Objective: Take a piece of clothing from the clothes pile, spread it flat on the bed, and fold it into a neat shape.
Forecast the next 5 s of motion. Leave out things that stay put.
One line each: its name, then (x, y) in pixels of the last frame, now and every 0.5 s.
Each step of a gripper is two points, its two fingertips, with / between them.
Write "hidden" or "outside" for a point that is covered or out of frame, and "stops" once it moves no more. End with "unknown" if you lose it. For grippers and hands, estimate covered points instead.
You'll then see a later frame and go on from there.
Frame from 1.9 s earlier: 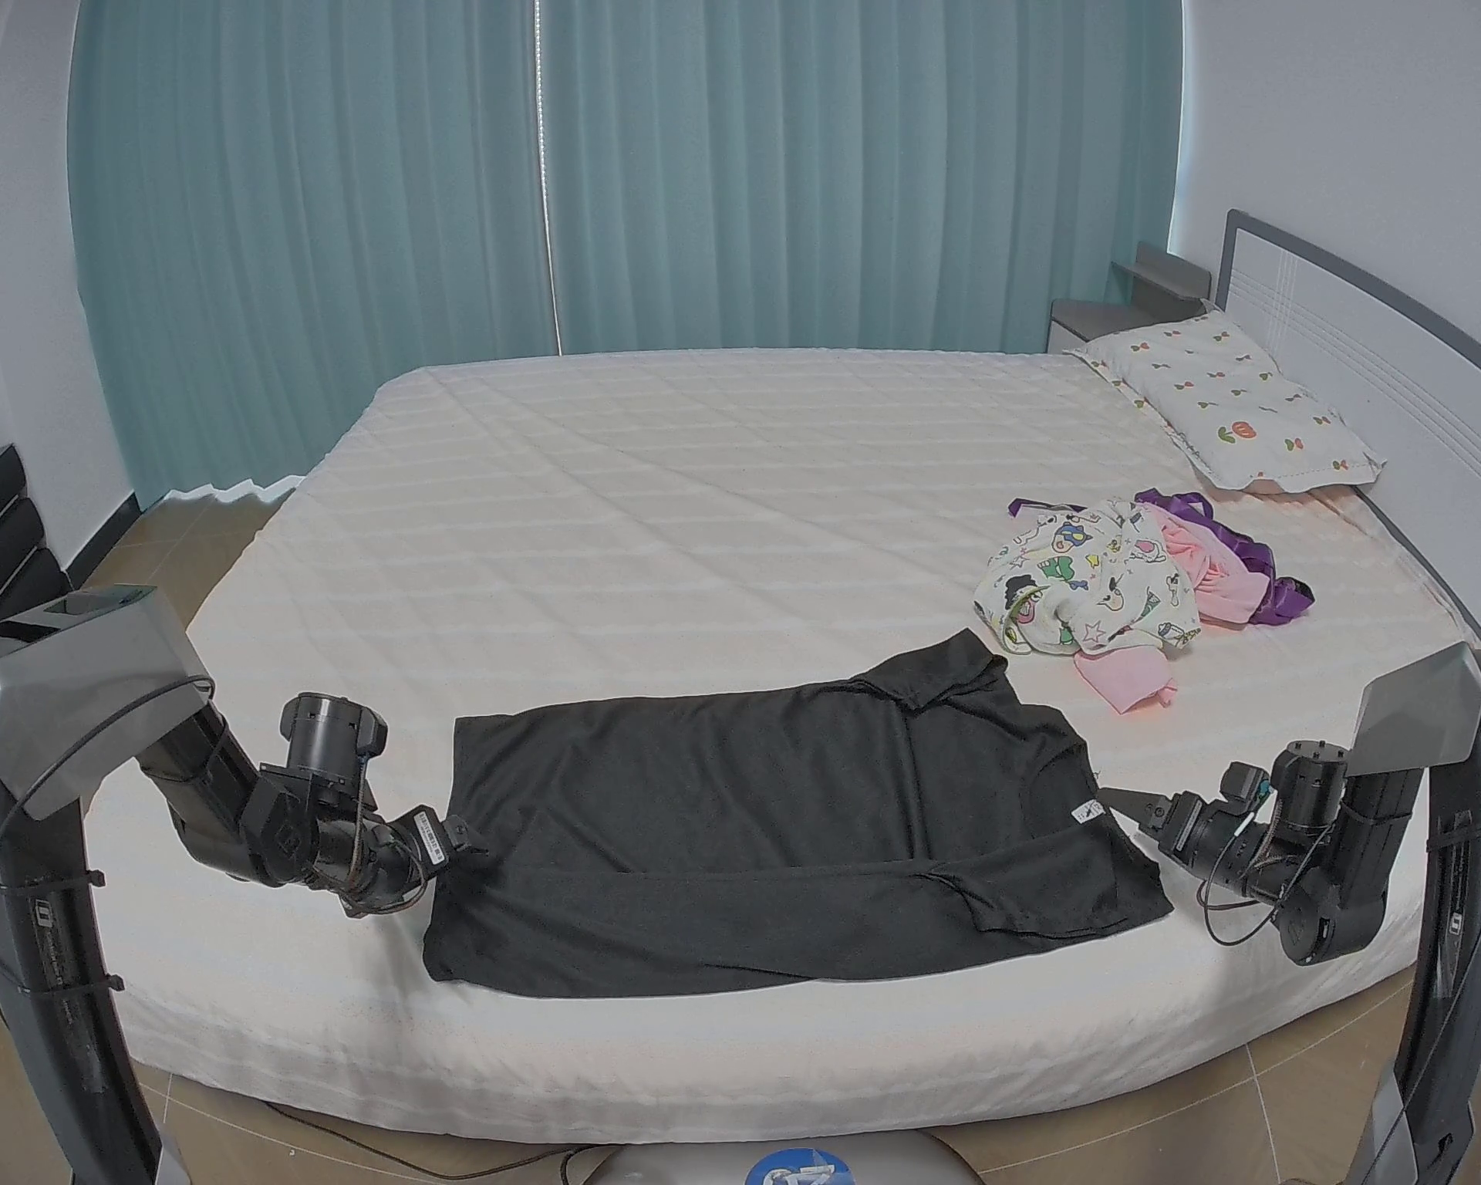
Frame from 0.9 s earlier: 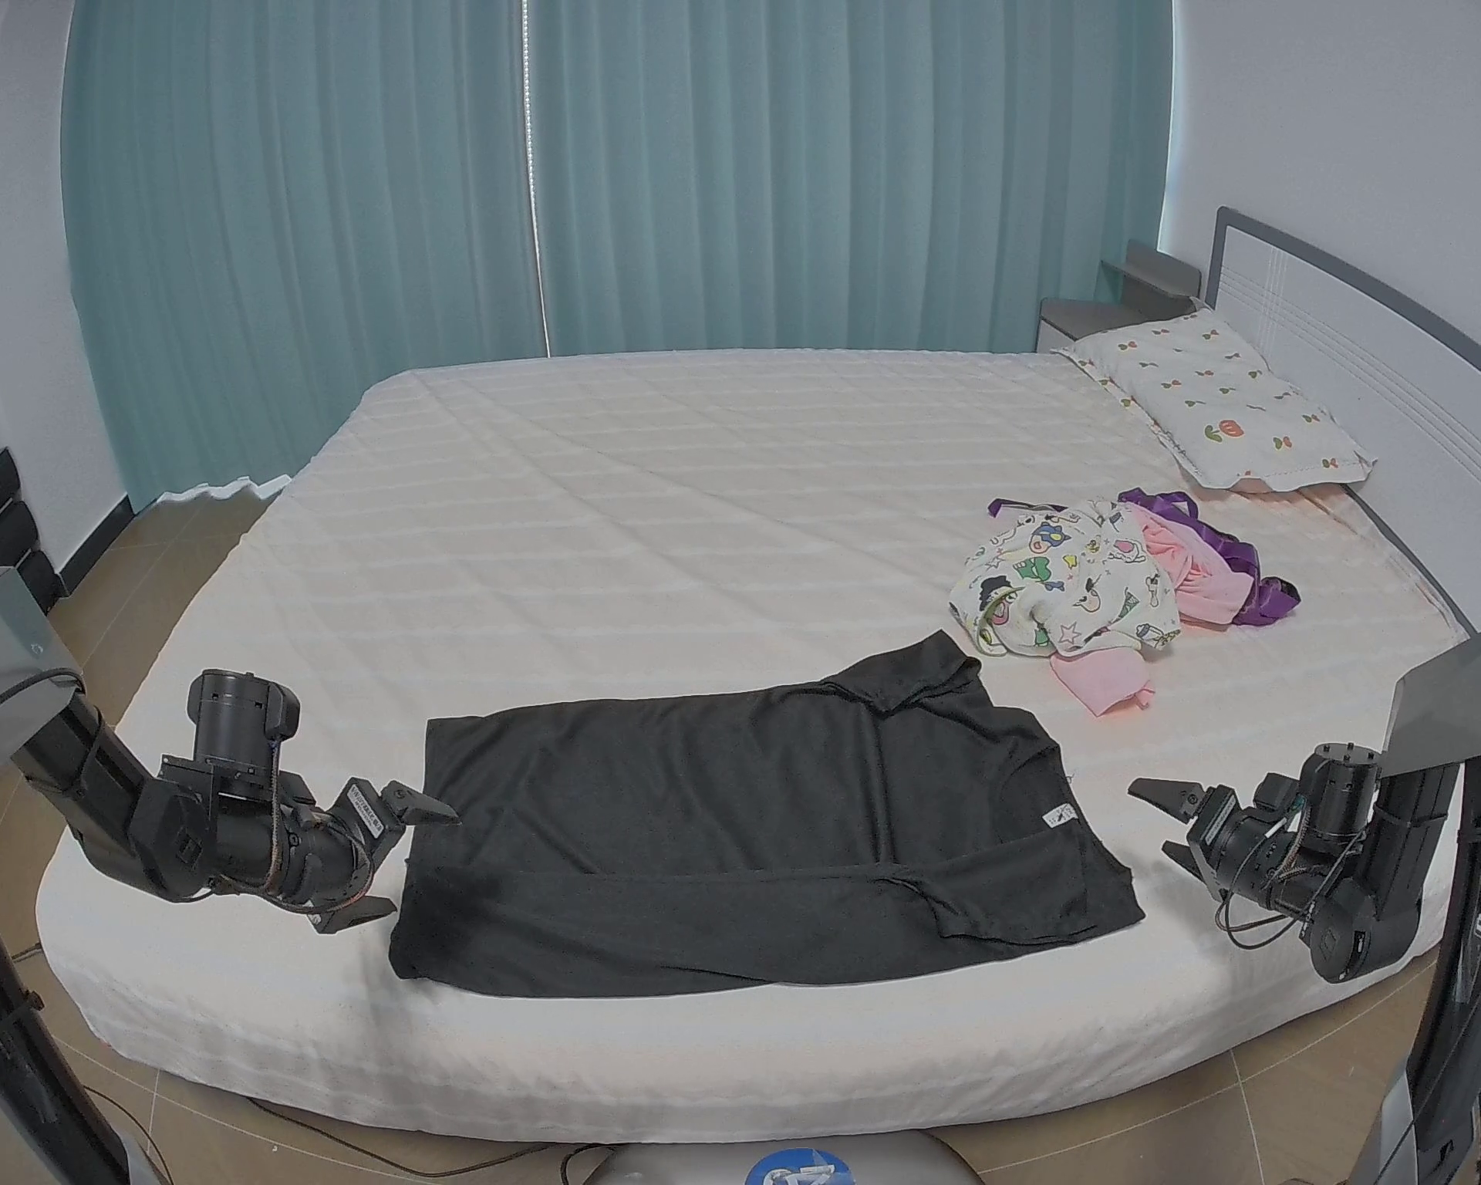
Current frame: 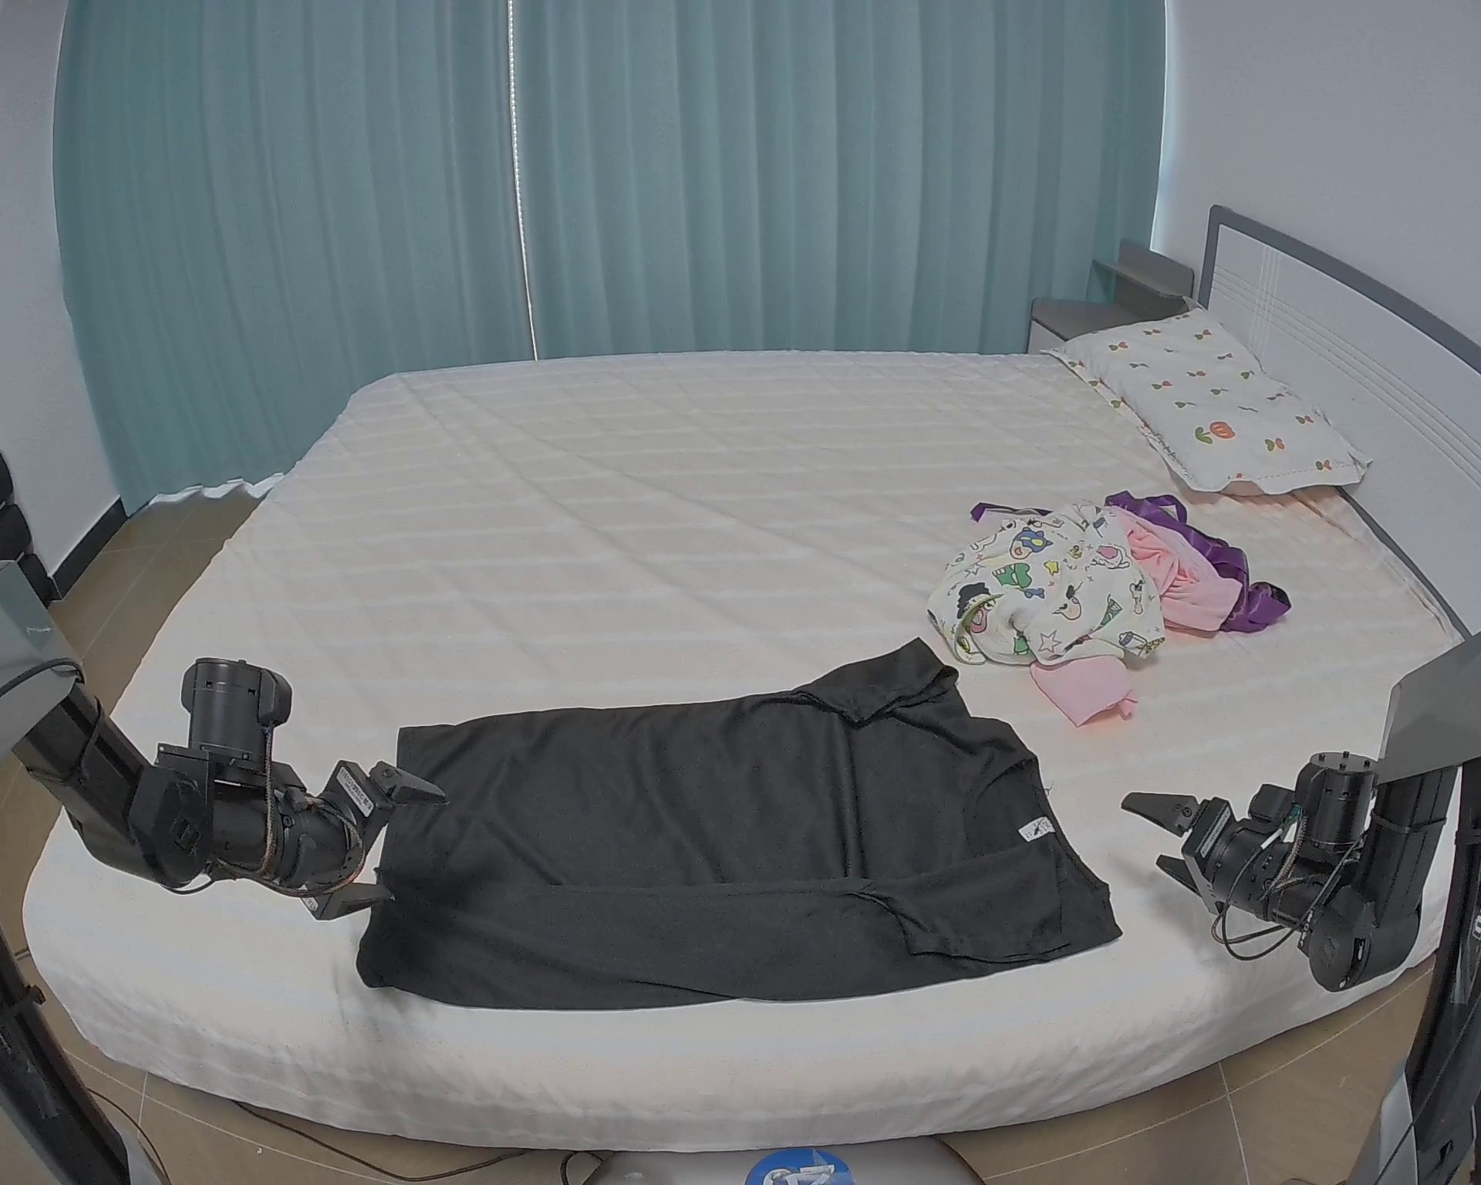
black T-shirt: (736, 847) (756, 853) (773, 859) (773, 864) (775, 884) stops
robot's left gripper: (388, 888)/(442, 798) (388, 893)/(440, 803) (386, 831)/(437, 744) (397, 833)/(448, 750) (397, 805)/(454, 729) (406, 764)/(477, 715) (418, 773)/(490, 728) (450, 766)/(455, 764) (444, 758)/(448, 755) stops
robot's right gripper: (1130, 796)/(1162, 854) (1129, 798)/(1161, 856) (1130, 797)/(1161, 855) (1123, 801)/(1156, 859) (1121, 805)/(1154, 862) (1117, 807)/(1151, 864) (1108, 800)/(1144, 856) (1066, 733)/(1110, 790) (958, 614)/(1013, 681) (897, 645)/(954, 711) (902, 658)/(962, 725)

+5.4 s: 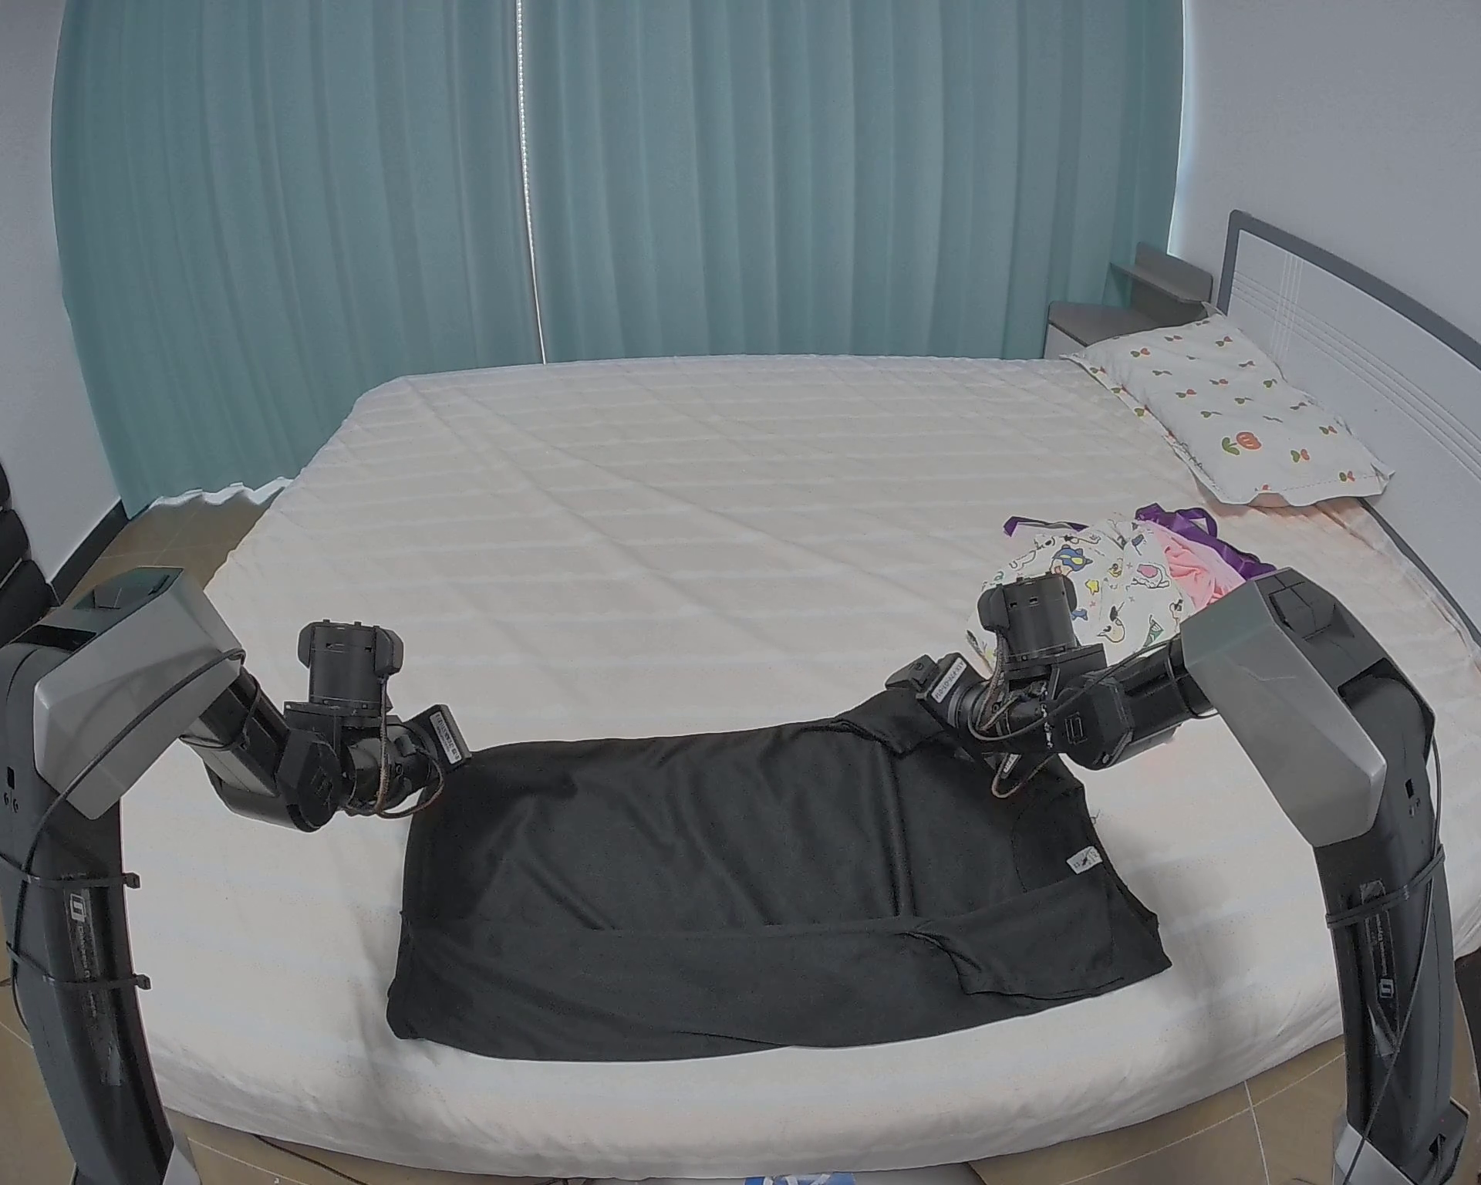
robot's right gripper: (892, 680)/(956, 746) (863, 686)/(929, 751) (862, 566)/(909, 637) (868, 553)/(927, 604) (920, 587)/(984, 631) (969, 650)/(1028, 684) (945, 675)/(1003, 705) (968, 695)/(982, 702) (1010, 653)/(1013, 656) (1002, 657)/(1023, 674) (969, 677)/(1025, 710)

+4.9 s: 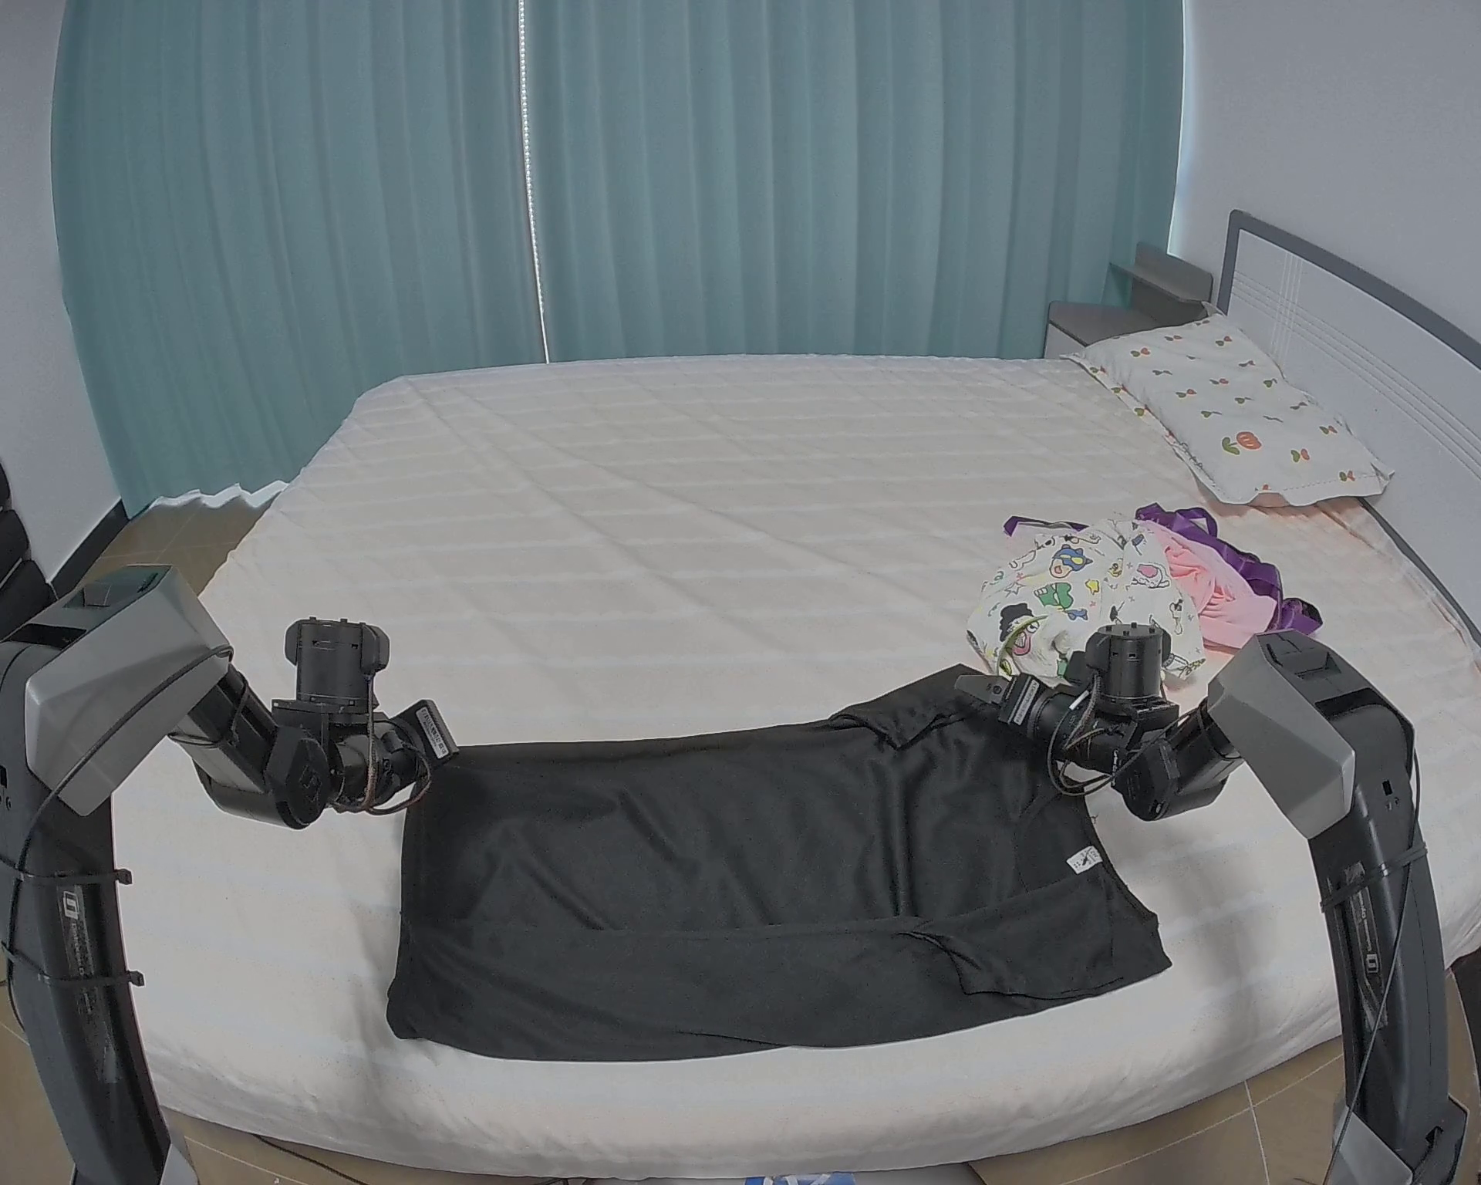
robot's left gripper: (432, 752)/(437, 749) (432, 752)/(437, 749) (431, 752)/(436, 749) (422, 740)/(427, 737) (401, 721)/(406, 718) (397, 730)/(402, 727) (387, 703)/(391, 699) (398, 715)/(403, 711) (391, 748)/(396, 745) (391, 708)/(396, 705) (408, 701)/(412, 697)
robot's right gripper: (968, 677)/(1023, 713) (974, 679)/(1031, 705) (995, 687)/(1015, 697) (1039, 664)/(1042, 666) (1060, 644)/(1062, 647) (1072, 656)/(1075, 659) (1093, 665)/(1096, 667) (1091, 666)/(1094, 668) (1109, 686)/(1111, 688) (1091, 651)/(1094, 653) (1074, 651)/(1077, 654)

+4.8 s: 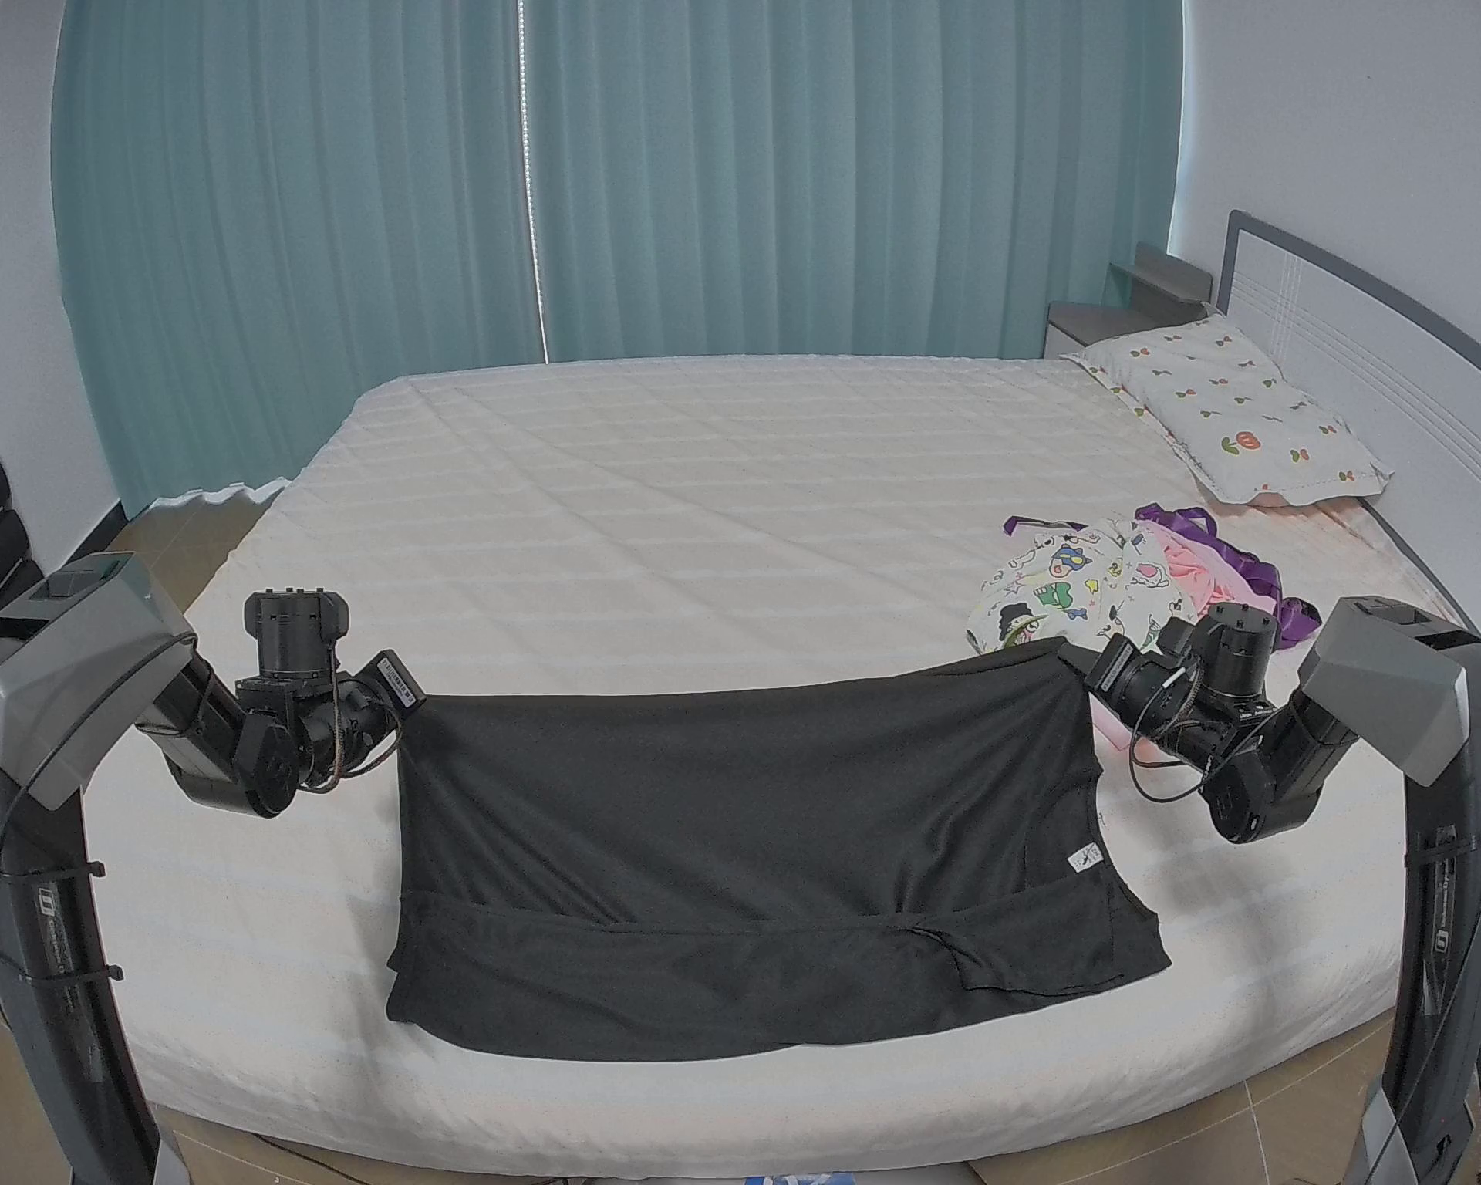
black T-shirt: (768, 854) (768, 859) (768, 880) (775, 914) stops
robot's left gripper: (403, 698)/(408, 694) (399, 713)/(403, 709) (391, 748)/(395, 744) (392, 825)/(397, 822) (398, 866)/(403, 863) (386, 895)/(433, 871) (362, 877)/(430, 822) (383, 882)/(428, 801) (395, 908)/(440, 828) stops
robot's right gripper: (1072, 645)/(1074, 648) (1079, 666)/(1081, 669) (1089, 706)/(1091, 708) (1093, 788)/(1096, 789) (1091, 831)/(1094, 831) (1068, 838)/(1114, 849) (1097, 778)/(1144, 815) (1061, 764)/(1110, 810) (1007, 760)/(1062, 800) (994, 791)/(1049, 821) (1039, 826)/(1042, 827)

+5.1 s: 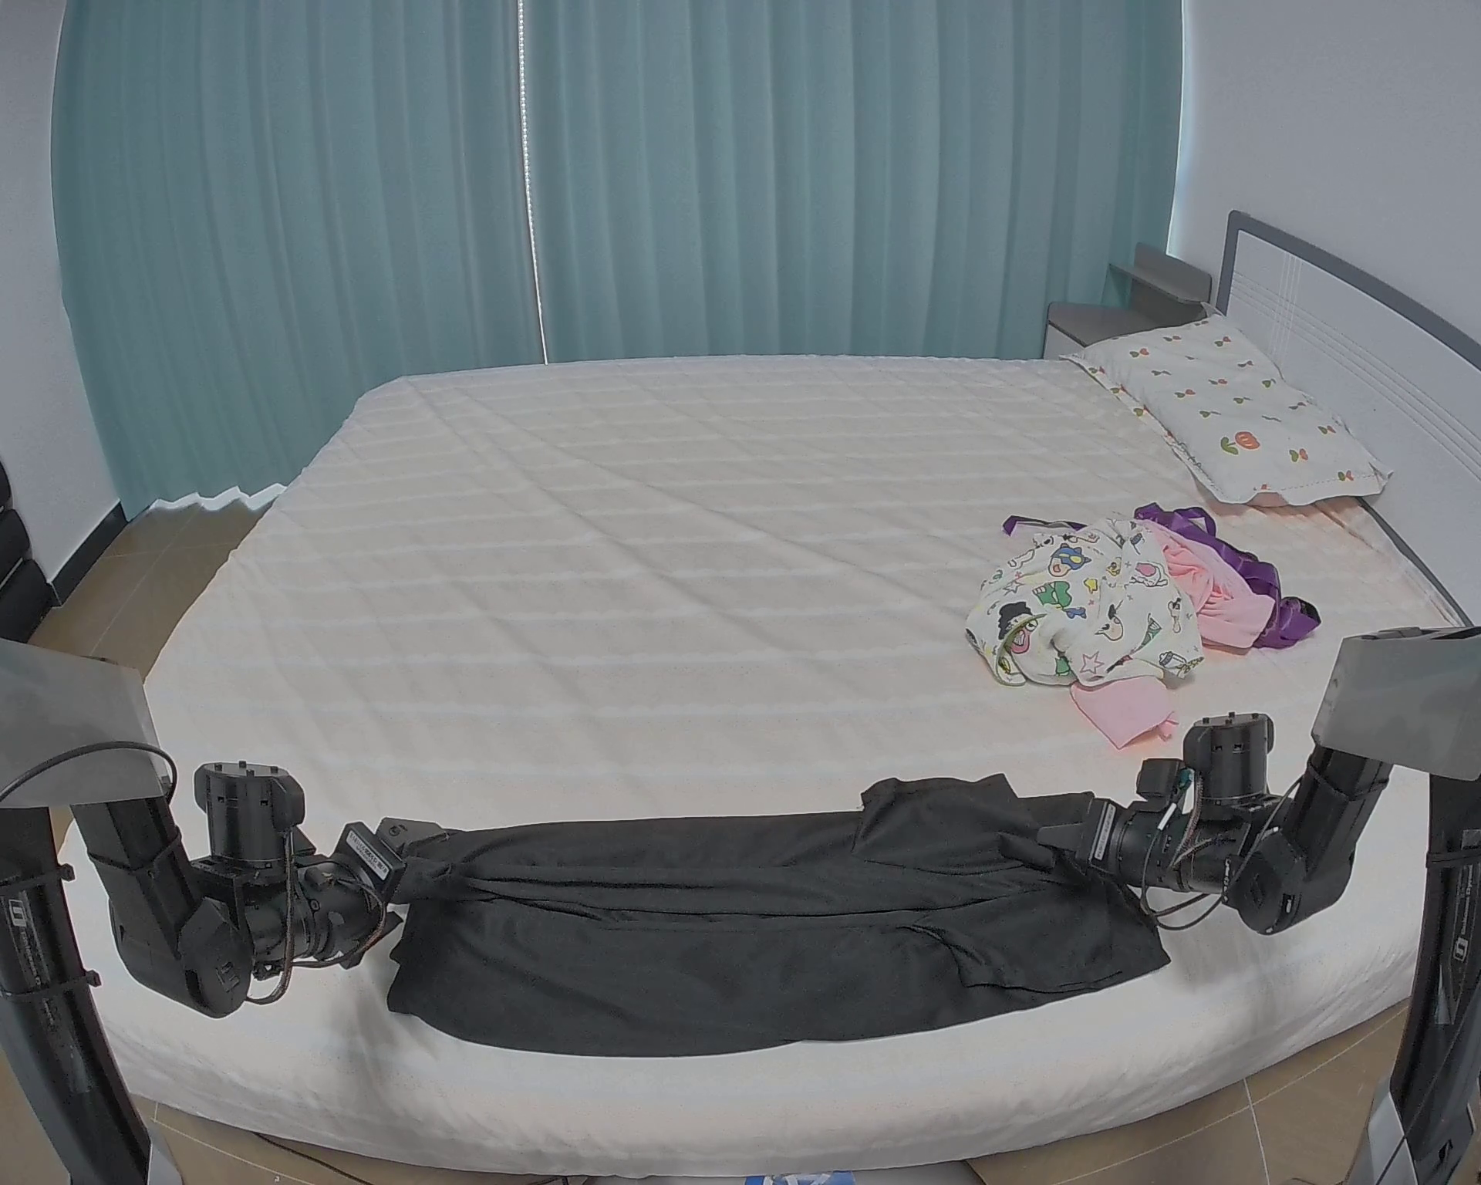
robot's left gripper: (398, 914)/(441, 833) (400, 920)/(443, 838) (398, 917)/(441, 836) (385, 909)/(436, 825) (411, 883)/(470, 797) (453, 904)/(515, 818) (451, 905)/(508, 819) (451, 868)/(454, 863) (444, 843)/(447, 838) (444, 840)/(447, 835) (440, 823)/(443, 818)
robot's right gripper: (1044, 832)/(1047, 833) (1070, 859)/(1074, 860) (1054, 837)/(1111, 862) (1072, 794)/(1124, 856) (1063, 812)/(1113, 884) (1061, 828)/(1112, 899) (1064, 835)/(1114, 905) (1050, 832)/(1097, 906) (1024, 814)/(1069, 896) (1010, 828)/(1039, 877) (1038, 828)/(1040, 832)

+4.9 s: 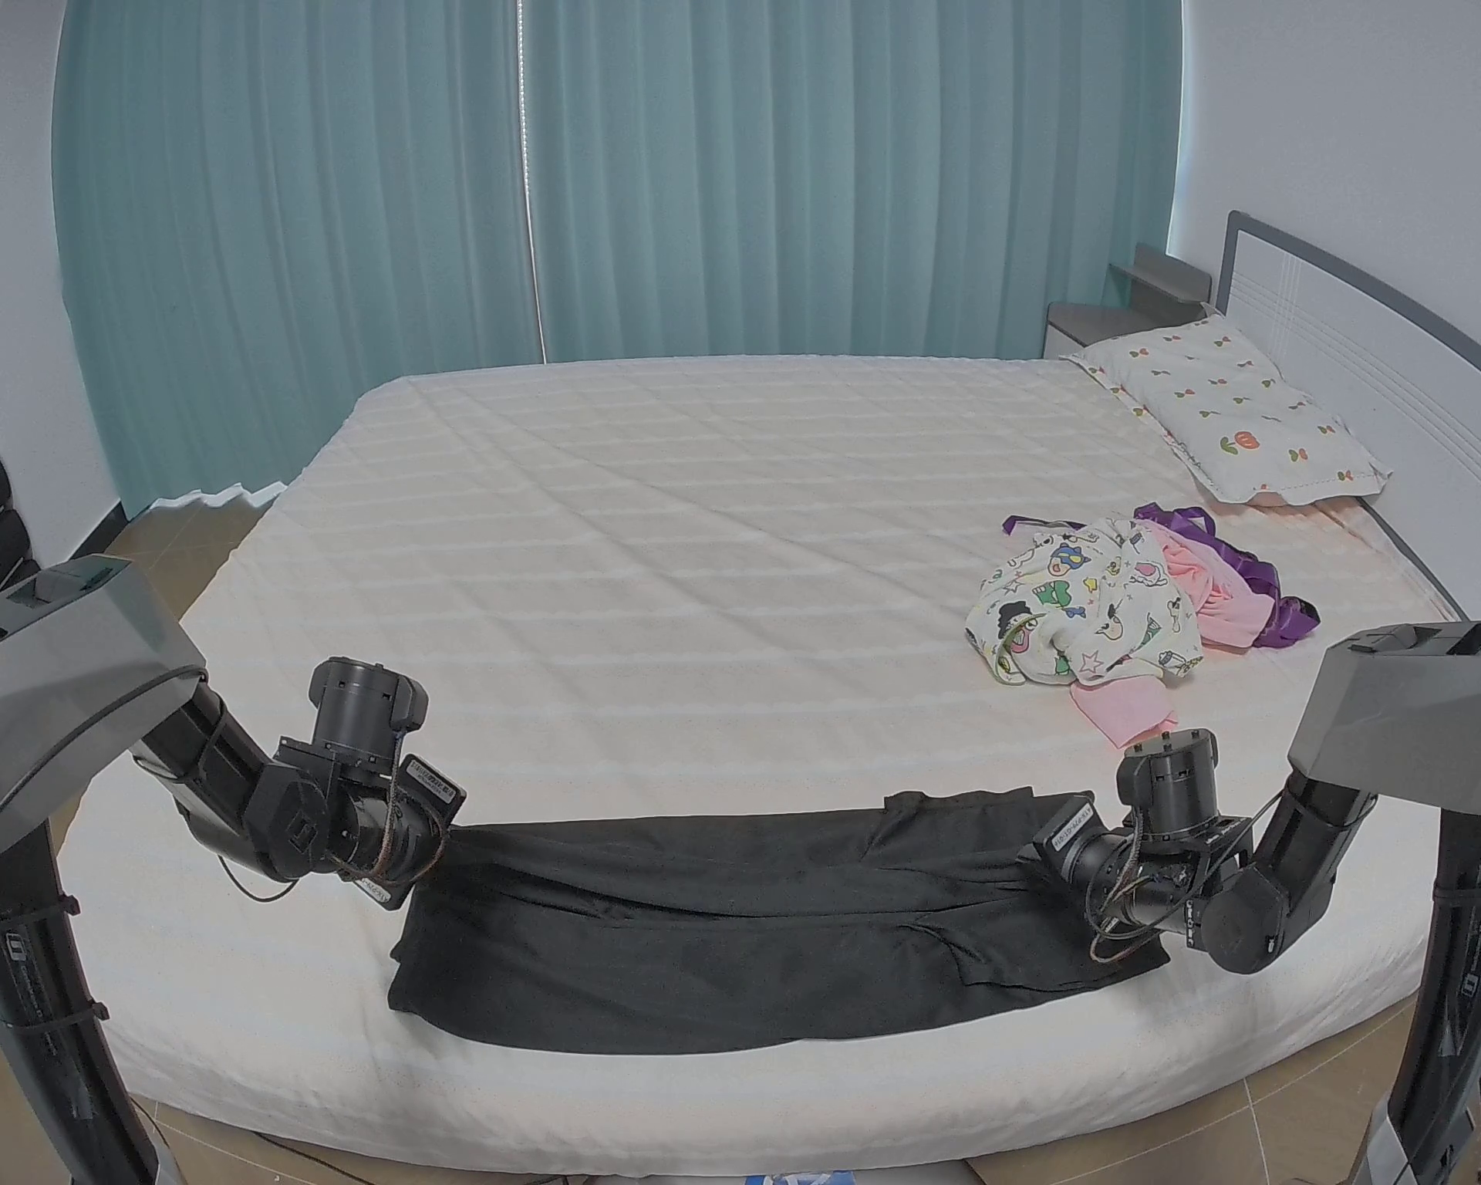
black T-shirt: (771, 923) (766, 912) (768, 868) (771, 889) (771, 896) (770, 897) (769, 898) (768, 912) (770, 922) stops
robot's left gripper: (442, 835)/(445, 830) (436, 792)/(439, 787) (443, 721)/(445, 716) (449, 769)/(452, 764) (431, 768)/(433, 763) (414, 731)/(416, 726) (415, 757)/(418, 751) (417, 819)/(420, 814) (431, 865)/(435, 860) (409, 919)/(468, 840) (394, 838)/(456, 759)
robot's right gripper: (1029, 844)/(1032, 848) (1048, 764)/(1050, 768) (1058, 676)/(1059, 680) (1090, 723)/(1091, 728) (1101, 742)/(1103, 746) (1073, 659)/(1075, 663) (1085, 707)/(1087, 711) (1089, 812)/(1091, 815) (1085, 866)/(1088, 869) (1058, 853)/(1118, 898) (1098, 834)/(1155, 885)

